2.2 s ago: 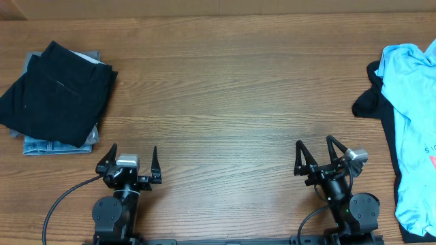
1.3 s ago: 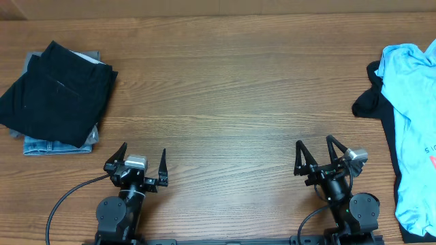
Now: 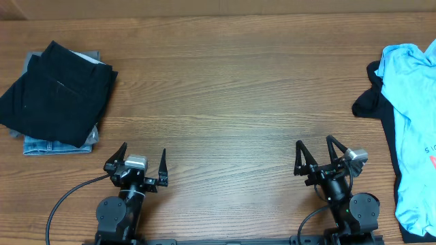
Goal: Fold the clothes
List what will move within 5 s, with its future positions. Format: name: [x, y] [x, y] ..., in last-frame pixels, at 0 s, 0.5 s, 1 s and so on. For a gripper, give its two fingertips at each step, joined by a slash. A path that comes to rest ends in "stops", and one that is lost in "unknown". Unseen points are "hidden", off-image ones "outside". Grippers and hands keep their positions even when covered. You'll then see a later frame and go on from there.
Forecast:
robot's right gripper: [297, 141]/[326, 136] [297, 141]/[326, 136] [297, 141]/[326, 136] [297, 141]/[326, 136] [297, 141]/[326, 136] [297, 141]/[326, 136] [297, 141]/[326, 136] [297, 141]/[326, 136] [297, 141]/[326, 136] [298, 141]/[323, 138] [321, 111]/[352, 120]

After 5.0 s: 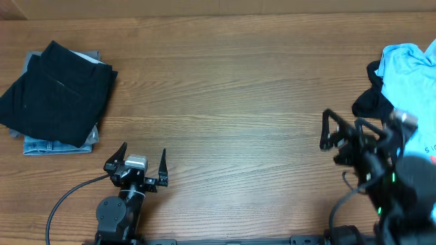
robot's right gripper: [321, 111]/[352, 120] [305, 108]/[338, 120] [303, 115]/[337, 126] [326, 117]/[359, 133] [329, 110]/[361, 127] [329, 108]/[361, 124] [331, 107]/[362, 123] [378, 87]/[403, 112] [398, 67]/[424, 92] [395, 45]/[422, 63] [379, 57]/[401, 68]

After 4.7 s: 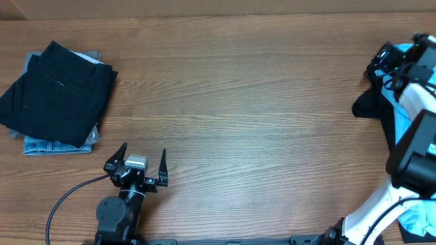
light blue printed T-shirt: [415, 133] [415, 133] [415, 133] [415, 133] [412, 130] [399, 114] [386, 98] [330, 109] [310, 113] stops
black T-shirt: [407, 136] [407, 136] [407, 136] [407, 136] [407, 136] [407, 136] [407, 136] [405, 128] stops
robot's left gripper: [127, 144]/[164, 150] [127, 144]/[164, 150] [127, 144]/[164, 150] [127, 144]/[164, 150] [127, 144]/[164, 150] [127, 144]/[164, 150] [127, 144]/[164, 150] [127, 144]/[164, 150] [127, 144]/[164, 150] [127, 143]/[164, 149] [144, 155]/[178, 164]
robot's right gripper: [380, 53]/[407, 67] [378, 59]/[401, 71] [380, 64]/[399, 74] [388, 69]/[396, 74] [392, 72]/[392, 73] [429, 38]/[429, 38] [415, 14]/[415, 14] [235, 45]/[236, 45] [202, 77]/[202, 77] [207, 85]/[207, 85] [208, 84]/[208, 84]

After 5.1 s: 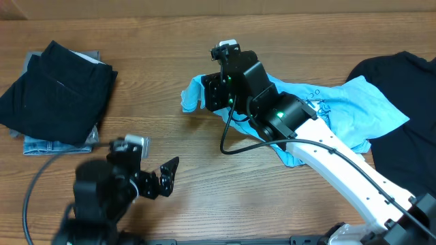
robot's left gripper: [142, 150]/[177, 158] [179, 117]/[204, 126] [195, 116]/[211, 123] [166, 103]/[201, 105] [182, 102]/[205, 104] [187, 98]/[214, 101] [197, 99]/[210, 100] [188, 97]/[200, 98] [193, 103]/[210, 106] [203, 97]/[217, 102] [203, 93]/[215, 97]

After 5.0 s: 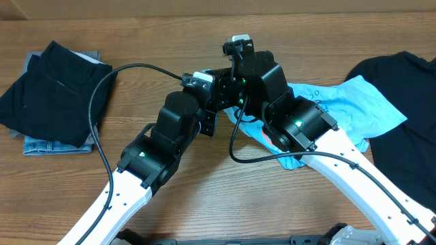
light blue printed T-shirt: [311, 114] [311, 115] [308, 117] [301, 118] [301, 118] [301, 118] [301, 118] [300, 119] [297, 120] stops
robot's left gripper: [203, 93]/[215, 97] [205, 91]/[205, 91] [180, 90]/[180, 90] [166, 91]/[166, 91] [165, 92]/[165, 92] [165, 92]/[165, 92] [165, 95]/[165, 95] [166, 96]/[166, 96] [166, 96]/[167, 96] [165, 96]/[168, 97] [167, 99]/[169, 100]
robot's right gripper: [210, 78]/[212, 78] [210, 79]/[212, 79] [205, 78]/[221, 74] [261, 111]/[283, 111] [306, 129]/[322, 137] [317, 157]/[322, 162] [325, 172]/[331, 180] [325, 168]/[340, 192] [329, 178]/[333, 184] [332, 170]/[341, 183] [337, 175]/[337, 175]

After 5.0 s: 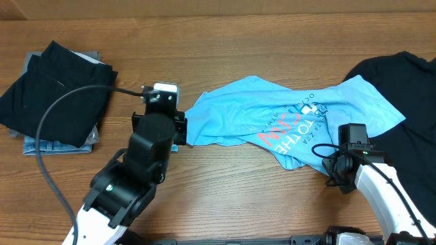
light blue printed T-shirt: [294, 120] [294, 120] [294, 120] [289, 118] [283, 115] stops
robot's left gripper: [167, 99]/[169, 100] [166, 119]/[184, 120] [166, 126]/[183, 125] [167, 133]/[185, 132] [166, 144]/[182, 143] [171, 154]/[185, 153] [173, 156]/[188, 155] [170, 162]/[189, 160] stops
robot's right gripper: [337, 175]/[337, 175] [330, 161]/[341, 178] [334, 177]/[334, 177] [339, 151]/[339, 151] [332, 108]/[333, 108] [332, 86]/[332, 86] [313, 89]/[334, 102] [319, 125]/[328, 129] [312, 133]/[325, 139] [308, 132]/[326, 139] [306, 133]/[322, 139]

